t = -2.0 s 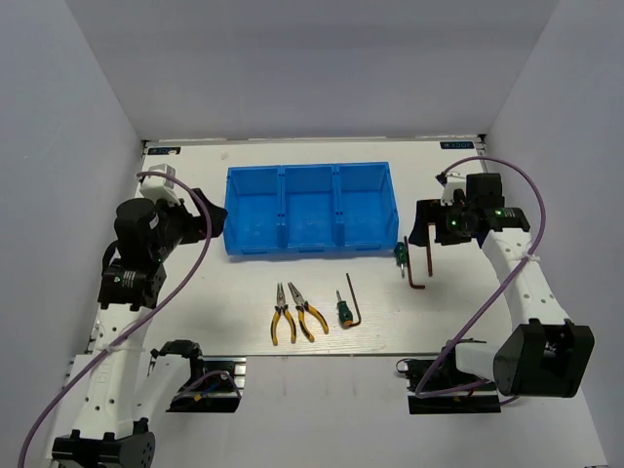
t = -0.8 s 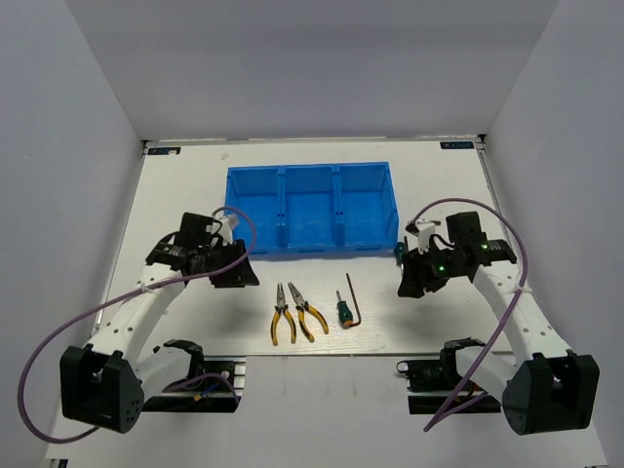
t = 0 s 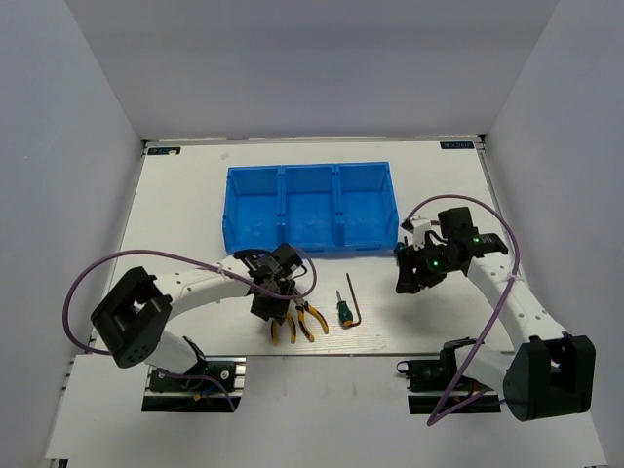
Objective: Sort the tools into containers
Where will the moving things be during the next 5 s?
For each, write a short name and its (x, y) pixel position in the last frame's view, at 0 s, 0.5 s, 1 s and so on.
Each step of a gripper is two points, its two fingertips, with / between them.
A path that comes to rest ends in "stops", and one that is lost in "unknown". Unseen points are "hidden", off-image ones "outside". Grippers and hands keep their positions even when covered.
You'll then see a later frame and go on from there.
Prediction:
yellow-handled pliers: (283, 315) (283, 313) (274, 274) (264, 234) (250, 200) (255, 216) stops
yellow-handled pliers: (307, 312) (307, 312) (307, 312) (307, 312) (307, 312) (307, 312) (307, 312) (307, 313) (292, 294) (248, 222) (264, 208)
robot's left gripper: (269, 319)/(281, 322) (275, 319)/(278, 320) (274, 306)/(277, 307) (253, 238)/(256, 238) (243, 204)/(246, 204) (243, 188)/(262, 189) (225, 227)/(245, 227) (218, 246)/(239, 244) (220, 252)/(234, 250) stops
robot's right gripper: (397, 289)/(412, 282) (397, 286)/(412, 279) (396, 286)/(410, 279) (400, 280)/(400, 280) (392, 277)/(398, 272) (370, 285)/(377, 275) (318, 309)/(325, 293) (309, 318)/(316, 305) (312, 312)/(312, 311) (252, 221)/(253, 219) (265, 207)/(267, 205)

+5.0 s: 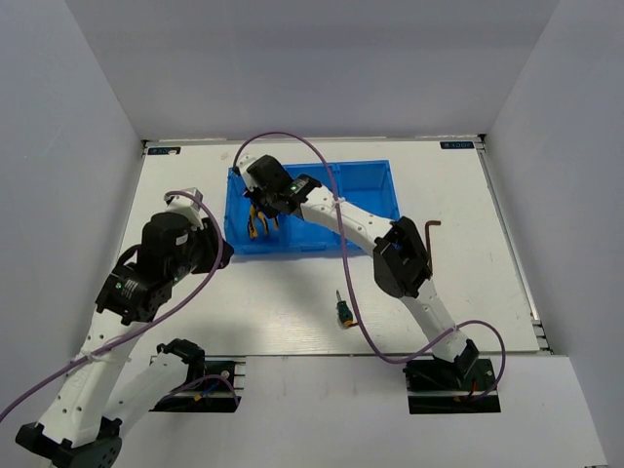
yellow-handled pliers: (264, 208) (269, 221) (269, 221) (269, 221) (269, 221) (269, 221) (269, 221) hidden (269, 221) stops
stubby green screwdriver with orange cap: (343, 309) (343, 309) (343, 309) (343, 309) (343, 309) (340, 308) (338, 298) hidden (309, 202) (300, 220) hidden
robot's left gripper: (218, 249)/(232, 248) (236, 250)/(246, 249) (285, 263)/(285, 263) (321, 293)/(337, 298) (336, 308)/(356, 311) (332, 317)/(347, 318) (334, 302)/(346, 304) (307, 210)/(319, 209) (300, 202)/(318, 202) (289, 207)/(310, 207) (293, 246)/(310, 248)
robot's right gripper: (265, 208)/(267, 206) (260, 200)/(267, 194) (350, 233)/(352, 232) (385, 285)/(398, 277) (400, 275)/(415, 271) (400, 272)/(415, 270) (407, 269)/(409, 269) (401, 270)/(413, 269) (397, 271)/(411, 271) (395, 257)/(407, 257) (401, 255)/(409, 256)

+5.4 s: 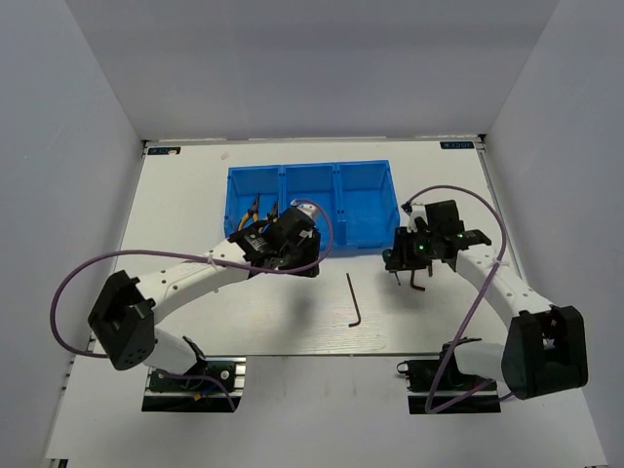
stubby green screwdriver: (391, 265) (336, 220) (323, 223) (324, 220) (326, 217) (326, 217) (326, 217) (326, 217) hidden hidden (326, 217)
brown hex key: (354, 300) (354, 300) (354, 300) (354, 300) (353, 300) (351, 298) (350, 299) (360, 284) (371, 225) (371, 218) (372, 217)
robot's left gripper: (303, 268)/(317, 270) (299, 267)/(314, 269) (305, 279)/(320, 282) (342, 284)/(345, 285) (348, 303)/(357, 306) (353, 303)/(357, 304) (352, 305)/(353, 305) (359, 293)/(359, 293) (373, 220)/(374, 220) (357, 200)/(361, 201) (361, 197)/(374, 199)
robot's right gripper: (387, 266)/(394, 266) (332, 223)/(337, 221) (322, 212)/(334, 208) (380, 200)/(380, 200) (422, 273)/(428, 273) (419, 274)/(426, 274) (418, 274)/(425, 275) (418, 276)/(426, 277) (420, 276)/(428, 277) (418, 274)/(430, 276) (421, 270)/(430, 270)

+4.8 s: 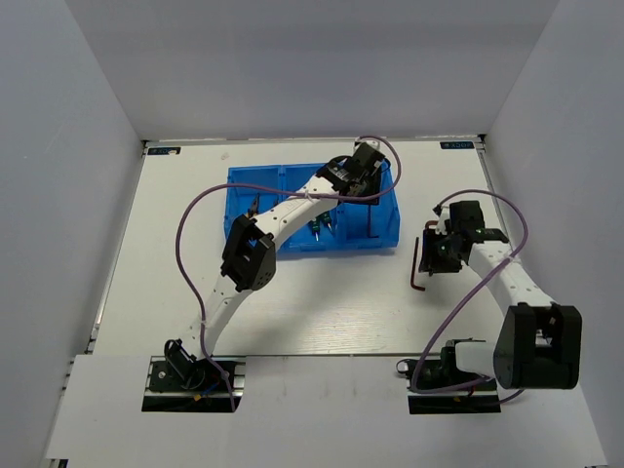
brown hex key: (416, 264) (416, 264) (417, 264) (416, 258) (396, 224) (374, 203) (357, 216) stops
brown hex key: (431, 247) (431, 247) (431, 247) (431, 247) (431, 247) (431, 247) (431, 247) (431, 247) (431, 247) (430, 247) (428, 231)
robot's left gripper: (359, 199)/(374, 200) (339, 210)/(351, 213) (293, 250)/(312, 253) (285, 251)/(304, 252) (283, 255)/(302, 256) (285, 258)/(304, 259) (281, 267)/(302, 268) (291, 272)/(293, 272) (282, 271)/(303, 272) stops
robot's right gripper: (421, 269)/(434, 270) (417, 261)/(425, 261) (410, 267)/(419, 268) (420, 269)/(420, 269) (420, 237)/(420, 237) (371, 193)/(371, 193) (367, 199)/(374, 198) (436, 201)/(436, 201) (423, 247)/(433, 247) (423, 250)/(433, 250) (428, 248)/(428, 248)

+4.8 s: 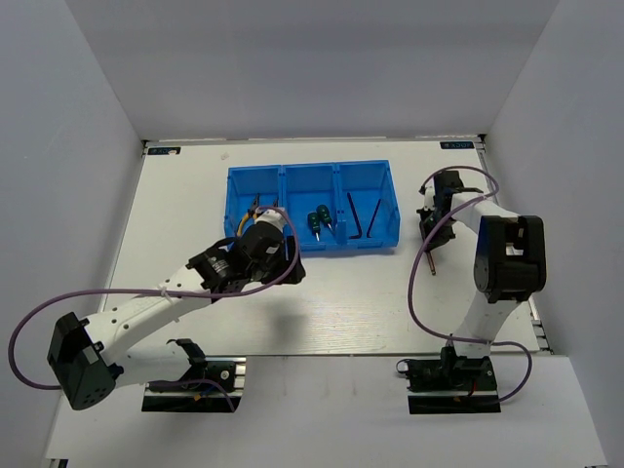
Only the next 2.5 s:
brown hex key: (429, 247) (426, 212) (370, 200) (358, 212) stops
robot's left gripper: (282, 272)/(304, 272) (281, 268)/(303, 269) (277, 265)/(299, 265) (270, 263)/(296, 262) (268, 261)/(299, 260) (269, 258)/(299, 257)
robot's right gripper: (428, 249)/(428, 249) (424, 216)/(424, 216) (367, 204)/(367, 204) (358, 211)/(367, 209) (358, 197)/(383, 188) (388, 249)/(416, 241)

